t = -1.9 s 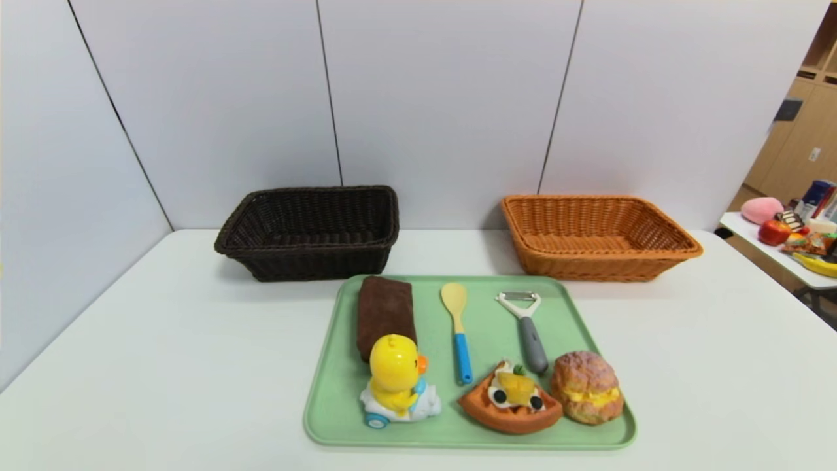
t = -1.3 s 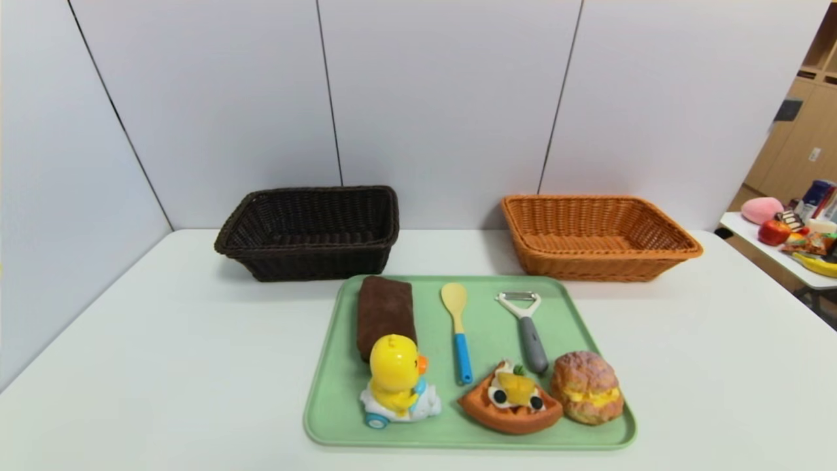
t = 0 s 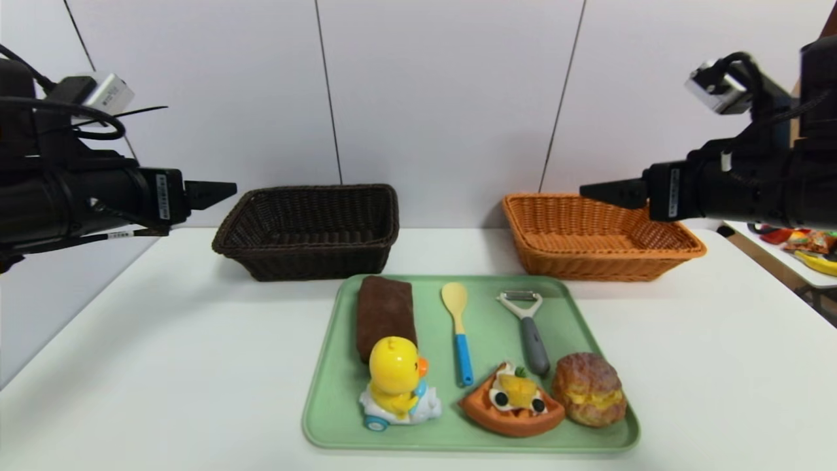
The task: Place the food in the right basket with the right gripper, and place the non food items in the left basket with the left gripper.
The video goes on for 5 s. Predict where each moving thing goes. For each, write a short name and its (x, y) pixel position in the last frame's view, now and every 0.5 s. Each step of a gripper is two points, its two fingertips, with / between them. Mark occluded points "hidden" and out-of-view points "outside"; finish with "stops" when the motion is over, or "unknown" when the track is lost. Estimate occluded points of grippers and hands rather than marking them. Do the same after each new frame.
cream puff bun: (588, 389) (588, 389) (588, 389) (588, 389) (588, 383) (587, 368) (585, 354) (598, 318) (619, 268) (641, 218) (637, 230)
robot's left gripper: (161, 187)/(229, 192) (179, 208)/(244, 212) (183, 216)/(247, 220) (186, 230)/(249, 235) (187, 230)/(249, 234) (186, 234)/(249, 238) (184, 232)/(247, 236) (179, 229)/(243, 233) stops
robot's right gripper: (590, 206)/(649, 195) (572, 314)/(634, 302) (587, 377)/(650, 358) (569, 393)/(629, 371) (566, 400)/(627, 377) (575, 388)/(602, 378) (584, 370)/(596, 365) (618, 233)/(630, 231) (644, 161)/(656, 160) (643, 205)/(655, 205) (636, 223)/(650, 222)

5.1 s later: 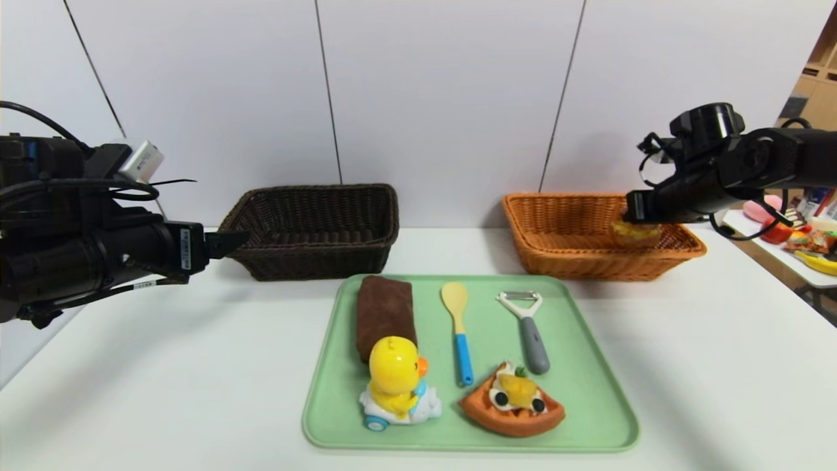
waffle slice with fruit topping: (513, 400) (513, 400) (513, 400) (513, 400) (513, 400) (510, 400) (508, 400) (506, 397) (505, 386) (518, 354) (579, 227)
robot's left gripper: (175, 233)/(240, 237) (176, 233)/(241, 237) (176, 234)/(241, 238) (169, 247)/(235, 251) (158, 258)/(227, 263) (153, 262)/(223, 267) (149, 260)/(220, 266) (148, 259)/(218, 264) (146, 258)/(217, 263) (144, 255)/(215, 261) (141, 253)/(213, 258)
robot's right gripper: (633, 223)/(652, 222) (620, 219)/(663, 218) (613, 205)/(665, 205) (528, 233)/(587, 228) (514, 361)/(584, 344) (514, 437)/(584, 404) (483, 442)/(551, 408) (486, 437)/(540, 409) (501, 429)/(532, 413) (530, 387)/(564, 373) (597, 221)/(628, 219)

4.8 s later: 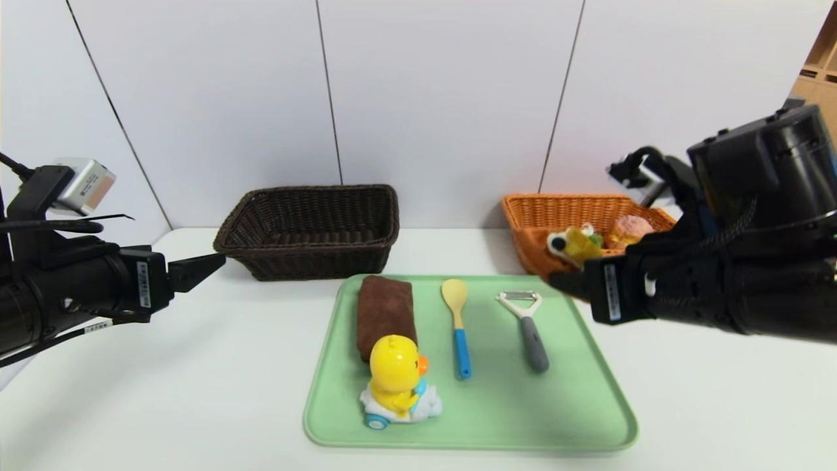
waffle slice with fruit topping: (564, 254) (602, 186) (588, 201) (574, 231) stops
robot's left gripper: (142, 253)/(214, 259) (141, 253)/(213, 259) (144, 255)/(216, 261) (147, 256)/(218, 262) (148, 258)/(218, 263) (148, 261)/(218, 267) (146, 267)/(217, 274) (144, 270)/(215, 276) stops
robot's right gripper: (569, 278)/(601, 272) (605, 203)/(634, 203) (581, 211)/(605, 211) (565, 225)/(602, 224) (557, 217)/(605, 214) (519, 224)/(581, 225) (519, 298)/(589, 297) (511, 342)/(579, 338) (504, 357)/(569, 351) (504, 359)/(568, 353) (525, 361)/(557, 358)

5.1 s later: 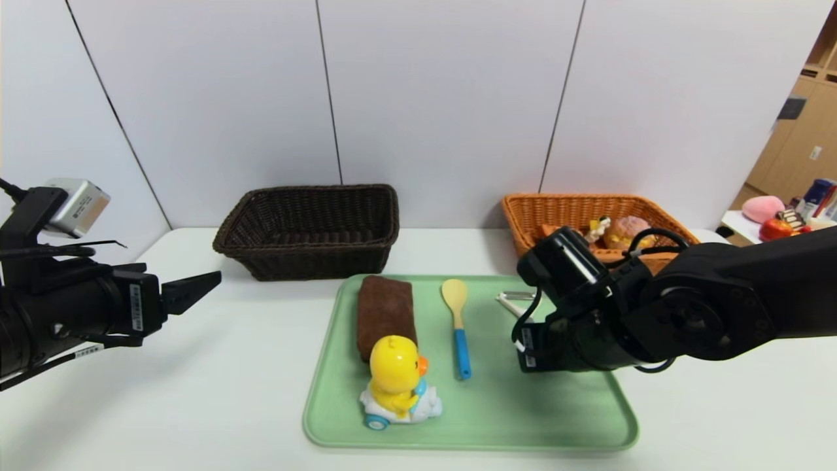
peeler with gray handle: (528, 328) (498, 267) (468, 205) (396, 151) (336, 151) (327, 195) (335, 239) stops
robot's left gripper: (137, 272)/(210, 278) (134, 270)/(207, 277) (131, 276)/(205, 283) (127, 278)/(201, 285) (125, 281)/(200, 288) (125, 282)/(199, 289) (124, 269)/(199, 276) (143, 264)/(215, 273) (239, 242)/(303, 256) (334, 308)/(389, 352) (330, 320)/(382, 375)
robot's right gripper: (536, 361)/(547, 360) (542, 352)/(553, 351) (506, 250)/(517, 247) (400, 187)/(410, 184) (326, 166)/(337, 164) (327, 209)/(359, 199) (337, 183)/(385, 170) (448, 150)/(503, 135) (640, 187)/(723, 171) (729, 252)/(829, 238) (734, 269)/(833, 253)

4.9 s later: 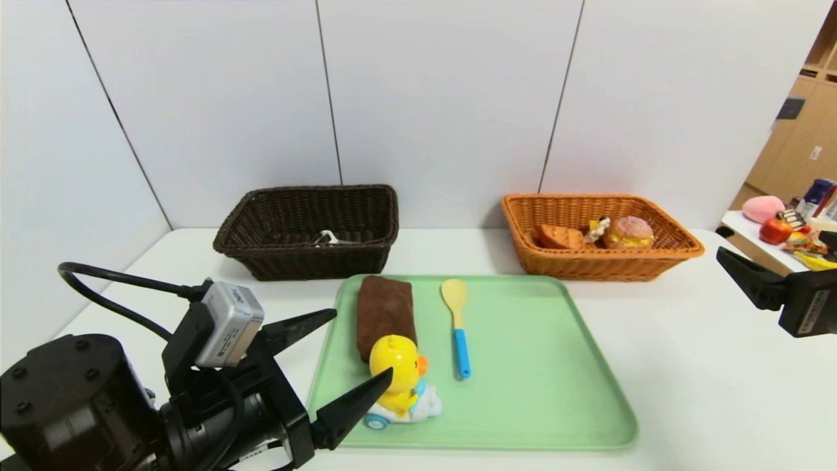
yellow duck toy: (398, 385) (398, 385) (398, 385) (398, 385) (398, 385) (396, 382) (398, 369) (397, 351) (371, 276) (339, 244) (307, 212)
robot's left gripper: (329, 320)/(381, 375) (345, 342)/(396, 405) (364, 357)/(414, 423) (381, 351)/(431, 411) (391, 354)/(441, 409) (397, 352)/(431, 385) (405, 360)/(415, 370) (400, 340)/(410, 350) (369, 261)/(380, 269) (305, 151)/(316, 154) (274, 151)/(285, 154)
robot's right gripper: (735, 264)/(835, 249) (733, 272)/(832, 257) (732, 275)/(831, 260) (733, 269)/(832, 256) (727, 268)/(824, 255) (720, 269)/(815, 256) (718, 276)/(813, 263) (716, 287)/(810, 275) (719, 285)/(812, 274) (725, 286)/(819, 274) (737, 280)/(833, 269)

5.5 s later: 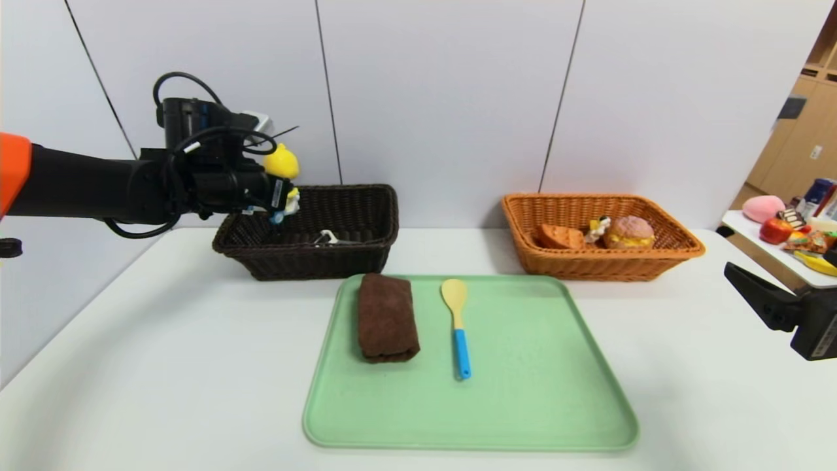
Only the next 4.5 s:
yellow duck toy: (277, 182) (286, 199) (294, 216) (297, 220) hidden (296, 220) stops
robot's left gripper: (278, 185)/(288, 188) (279, 197)/(288, 200) (268, 195)/(293, 202) (262, 178)/(302, 186) (297, 192)/(348, 202) (321, 248)/(381, 264) (326, 266)/(391, 286) (349, 297)/(411, 314) (357, 306)/(415, 320) (368, 299)/(409, 307)
robot's right gripper: (742, 280)/outside (742, 280)/outside (742, 280)/outside (742, 281)/outside (740, 288)/(836, 276) (741, 291)/outside (744, 298)/outside (744, 304)/outside stops

